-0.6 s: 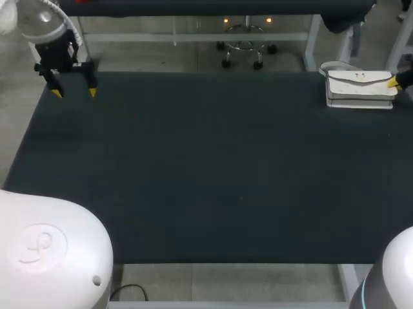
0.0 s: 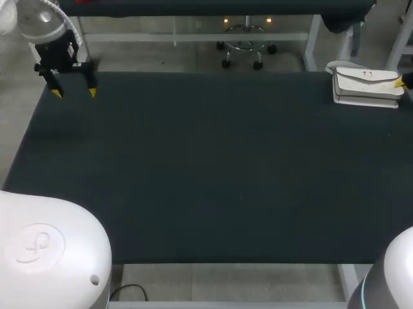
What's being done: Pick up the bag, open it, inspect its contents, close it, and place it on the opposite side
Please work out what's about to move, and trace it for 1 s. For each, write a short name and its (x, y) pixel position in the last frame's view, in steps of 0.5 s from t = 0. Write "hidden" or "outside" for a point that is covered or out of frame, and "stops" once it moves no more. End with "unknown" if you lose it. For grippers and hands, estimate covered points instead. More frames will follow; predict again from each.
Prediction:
robot's right gripper: (399, 85) (401, 85) (407, 80)

